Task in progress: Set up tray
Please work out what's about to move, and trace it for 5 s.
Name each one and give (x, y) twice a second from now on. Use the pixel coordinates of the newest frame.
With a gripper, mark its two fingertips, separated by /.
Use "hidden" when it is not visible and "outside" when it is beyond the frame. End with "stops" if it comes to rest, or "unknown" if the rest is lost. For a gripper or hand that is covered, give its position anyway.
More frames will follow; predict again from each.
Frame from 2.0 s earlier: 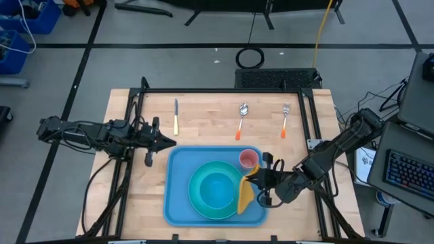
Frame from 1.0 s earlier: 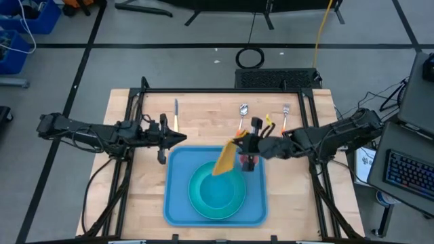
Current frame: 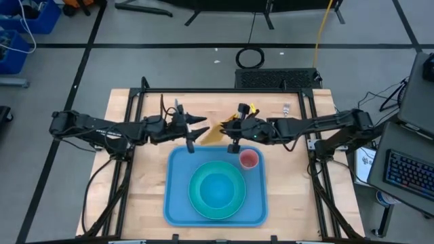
yellow napkin: (216, 133) (212, 138) (210, 138) (209, 141) (209, 139) (207, 138) (203, 136) (195, 137) (186, 144) (178, 157) (176, 166)
robot's left gripper: (207, 118)/(210, 127) (209, 122)/(212, 133) (209, 120)/(212, 131) (208, 119)/(212, 130) (210, 124)/(210, 127) (210, 126)/(210, 126) (206, 121)/(206, 121) (197, 124)/(197, 125) (186, 134)/(186, 134) (179, 146)/(179, 146) (175, 156)/(175, 156)
robot's right gripper: (221, 123)/(221, 123) (217, 123)/(217, 123) (215, 125)/(215, 125) (212, 129)/(212, 129) (212, 130)/(212, 130) (211, 130)/(211, 130) (213, 128)/(215, 122) (216, 127)/(219, 118) (217, 134)/(219, 126) stops

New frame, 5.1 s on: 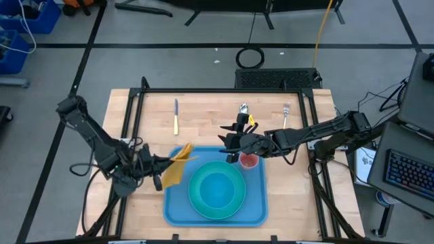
yellow napkin: (176, 168) (175, 177) (177, 188) (178, 191) (178, 196) stops
robot's left gripper: (176, 159)/(176, 159) (174, 169)/(174, 169) (174, 181)/(174, 181) (175, 185)/(175, 185) (173, 188)/(173, 188) (176, 192)/(176, 192) (175, 191)/(175, 191) (178, 190)/(179, 190) (178, 188)/(178, 188) stops

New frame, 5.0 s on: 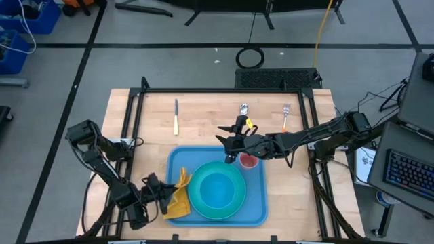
yellow napkin: (178, 196) (177, 195) (176, 194) (176, 193) (175, 192) (175, 190) stops
robot's left gripper: (178, 186)/(179, 187) (175, 183)/(176, 184) (173, 178)/(173, 179) (171, 174)/(172, 177) (166, 172)/(168, 175) (163, 171)/(165, 175) (166, 166)/(168, 169) (172, 167)/(174, 170) (172, 163)/(176, 169) (176, 160)/(182, 171) (177, 173)/(178, 173)

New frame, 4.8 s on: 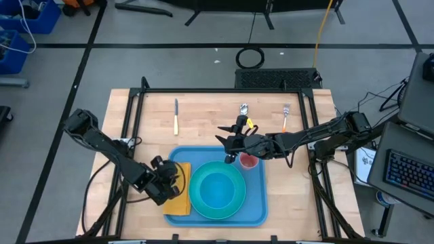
robot's left gripper: (177, 172)/(179, 175) (176, 174)/(176, 174) (176, 174)/(177, 174) (182, 169)/(182, 169) (183, 179)/(183, 179) (178, 186)/(178, 186) (182, 189)/(182, 189) (183, 185)/(183, 185) (182, 173)/(182, 173) (181, 167)/(181, 167) (184, 174)/(184, 174)

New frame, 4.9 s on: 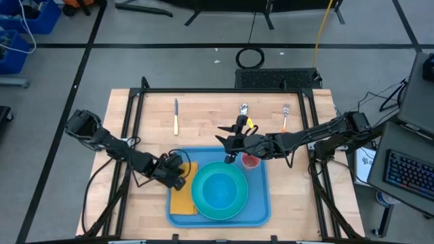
robot's left gripper: (183, 171)/(183, 171) (182, 171)/(182, 171) (185, 171)/(185, 171) (187, 157)/(187, 157) (181, 133)/(181, 133) (180, 127)/(180, 128) (179, 126)/(180, 127) (178, 122)/(179, 123) (177, 116)/(179, 118) (177, 112)/(178, 114) (177, 113)/(178, 115)
robot's right gripper: (216, 134)/(218, 127) (216, 134)/(218, 127) (216, 134)/(218, 127) (217, 133)/(219, 126) (231, 115)/(236, 110) (243, 99)/(249, 94) (252, 88)/(257, 85) (260, 87)/(264, 85) (264, 95)/(268, 94) (274, 108)/(278, 107) (283, 122)/(287, 121)

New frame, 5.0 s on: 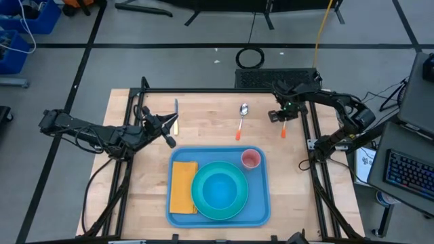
fork with orange handle: (285, 121) (285, 121) (285, 121) (282, 117) (279, 114) (274, 112) (258, 112) (242, 112) (236, 115) (236, 123) (237, 128)
robot's left gripper: (177, 113)/(178, 115) (177, 113)/(178, 115) (177, 113)/(178, 115) (177, 113)/(178, 115) (177, 113)/(178, 115) (176, 112)/(178, 114) (181, 116)/(182, 118) (187, 125)/(187, 127) (196, 135)/(197, 138) (204, 128)/(205, 130) (212, 129)/(213, 131)
robot's right gripper: (283, 122)/(287, 121) (283, 123)/(287, 122) (283, 122)/(287, 122) (283, 121)/(284, 121) (283, 121)/(283, 121) (274, 113)/(274, 113) (255, 107)/(255, 107) (235, 109)/(235, 109) (236, 116)/(236, 116) (232, 125)/(232, 125) (232, 132)/(232, 132)

